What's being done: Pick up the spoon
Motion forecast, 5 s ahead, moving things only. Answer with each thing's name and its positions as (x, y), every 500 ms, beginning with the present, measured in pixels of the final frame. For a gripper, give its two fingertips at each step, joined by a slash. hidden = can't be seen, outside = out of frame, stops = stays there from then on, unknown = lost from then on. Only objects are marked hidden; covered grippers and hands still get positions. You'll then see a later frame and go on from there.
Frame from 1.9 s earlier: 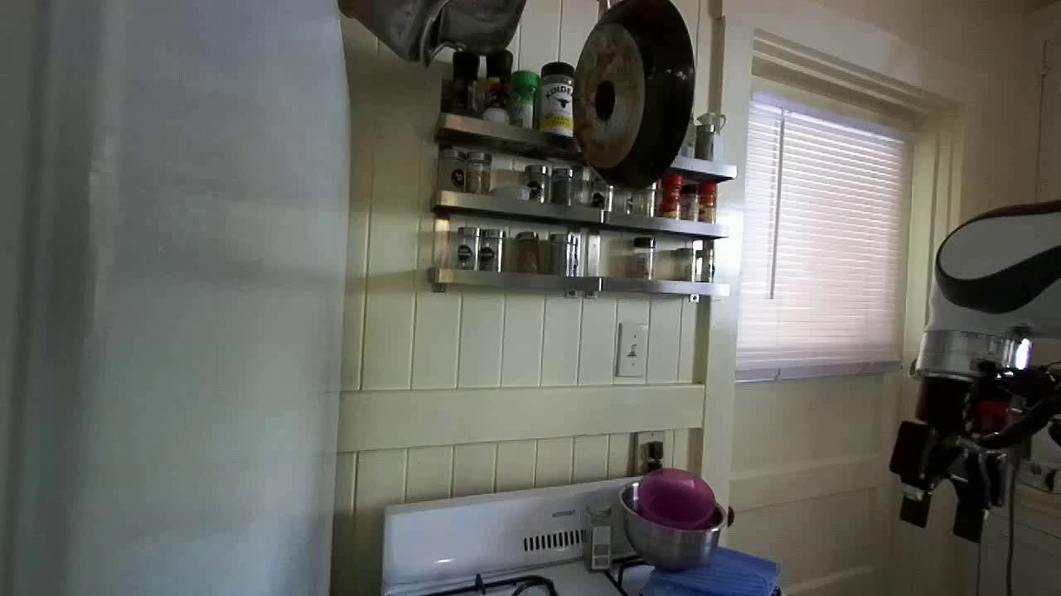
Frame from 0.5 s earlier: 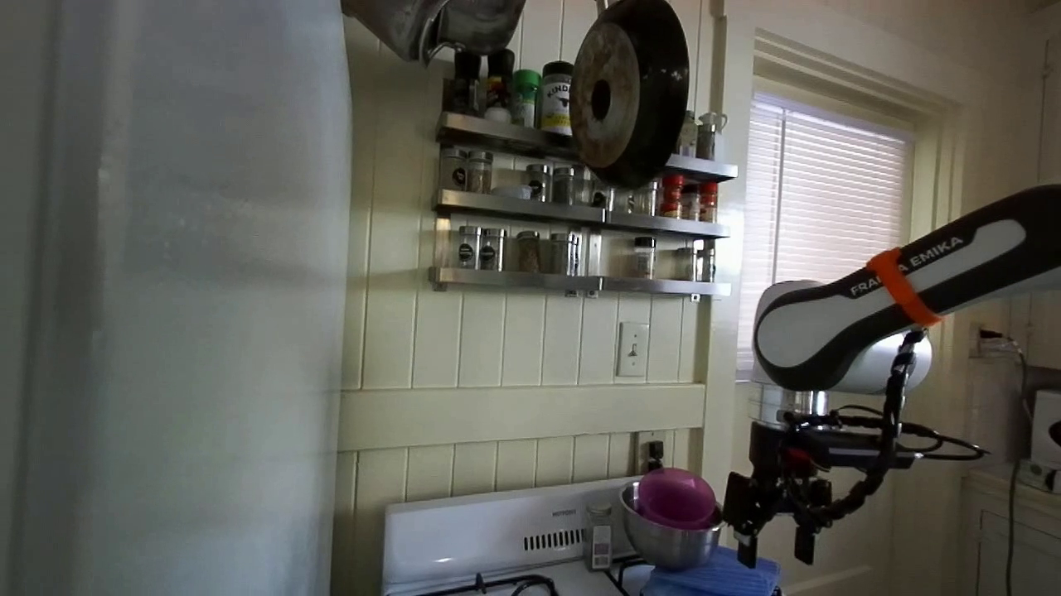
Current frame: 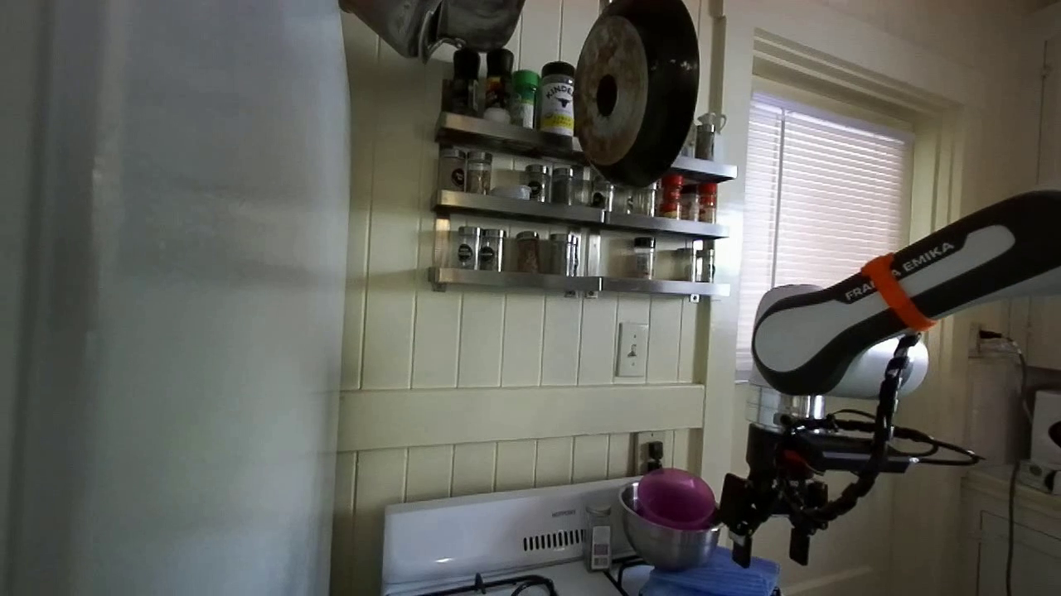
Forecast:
gripper: (796, 561)/(744, 565) outside outside outside outside outside outside outside outside outside outside

